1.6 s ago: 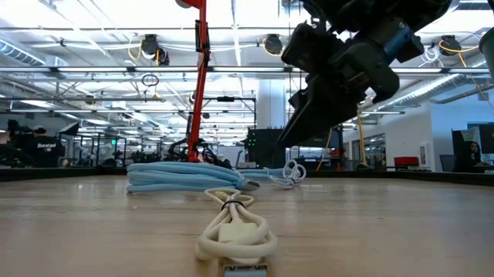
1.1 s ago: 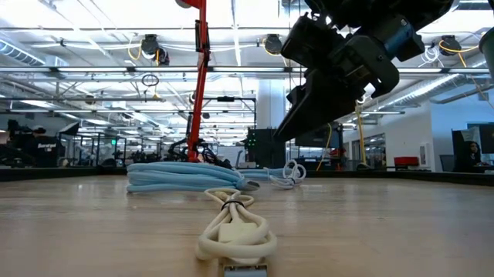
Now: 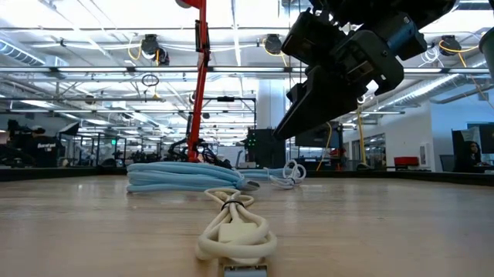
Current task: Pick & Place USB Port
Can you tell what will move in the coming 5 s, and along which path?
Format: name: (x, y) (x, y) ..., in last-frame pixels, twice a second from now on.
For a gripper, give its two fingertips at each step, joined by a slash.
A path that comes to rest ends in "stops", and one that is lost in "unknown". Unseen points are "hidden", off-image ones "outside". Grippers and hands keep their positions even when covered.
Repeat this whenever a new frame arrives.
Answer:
robot's left gripper: outside outside outside outside outside outside outside outside outside outside (111, 32)/(118, 30)
robot's right gripper: (278, 144)/(274, 146) (278, 144)/(274, 146) (278, 144)/(274, 146) (276, 142)/(272, 144) (276, 142)/(272, 143) (276, 142)/(272, 144) (276, 142)/(272, 144) (276, 142)/(272, 144) (276, 142)/(272, 144) (275, 142)/(271, 144) (289, 118)/(290, 117)

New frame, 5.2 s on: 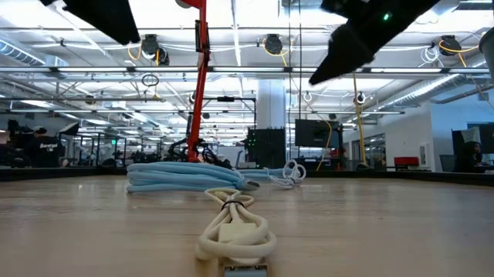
coiled light blue cable: (262, 174) (262, 174) (262, 174) (262, 174) (262, 174) (262, 174) (262, 174) (263, 172) (268, 165) (307, 88) hidden
robot's left gripper: (125, 44)/(135, 43) (157, 58)/(169, 58) (174, 78)/(185, 79) (174, 74)/(185, 75) (172, 71)/(182, 71) (171, 69)/(181, 69) stops
robot's right gripper: (308, 92)/(310, 90) (344, 60)/(347, 59) (332, 62)/(336, 62) (283, 106)/(286, 107) (258, 137)/(262, 139) (258, 161)/(259, 160) (255, 182)/(255, 180) (257, 184)/(257, 183) (265, 179)/(266, 179) (292, 91)/(292, 91) (412, 17)/(412, 18)

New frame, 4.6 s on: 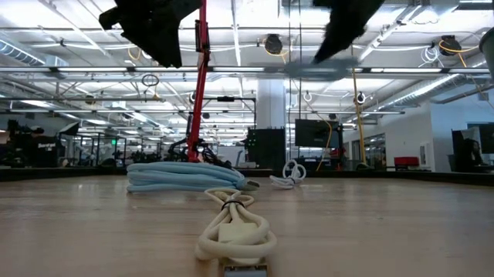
robot's left gripper: (170, 68)/(179, 69) (170, 67)/(179, 69) (170, 67)/(179, 69) (173, 75)/(181, 78) (175, 79)/(182, 83) (180, 80)/(187, 84) (181, 80)/(188, 84) (179, 79)/(187, 81) (168, 69)/(176, 69) (157, 58)/(164, 56) (155, 59)/(162, 57)
robot's right gripper: (311, 70)/(311, 70) (434, 17)/(433, 18) outside outside outside outside outside outside outside (298, 46)/(298, 53) (291, 117)/(291, 124)

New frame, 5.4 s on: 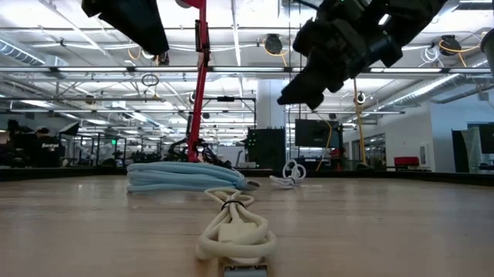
bundled white USB cable: (288, 175) (288, 175) (288, 175) (288, 176) (283, 178) (284, 178) (278, 132) (287, 22) hidden hidden hidden
robot's left gripper: (159, 54)/(167, 52) (192, 70)/(201, 56) (199, 102)/(208, 91) (199, 102)/(208, 92) (201, 103)/(210, 93) (200, 101)/(209, 90) (202, 101)/(210, 91) (200, 103)/(204, 103) (240, 28)/(248, 28) outside outside
robot's right gripper: (280, 102)/(277, 109) (290, 108)/(286, 116) (311, 150)/(304, 152) (296, 179)/(287, 173) (289, 198)/(281, 190) (290, 194)/(290, 193) (279, 152)/(279, 152) (277, 19)/(277, 19) outside outside outside

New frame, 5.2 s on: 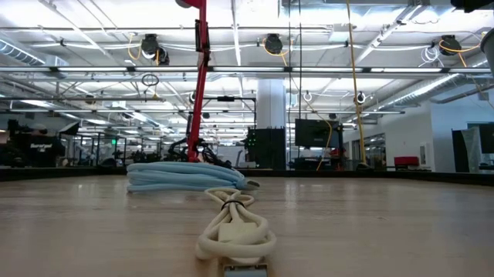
bundled white USB cable: hidden hidden hidden hidden (292, 2) (208, 14) (46, 27) hidden hidden hidden hidden
robot's left gripper: outside outside outside outside outside outside (9, 10)/(8, 8) outside stops

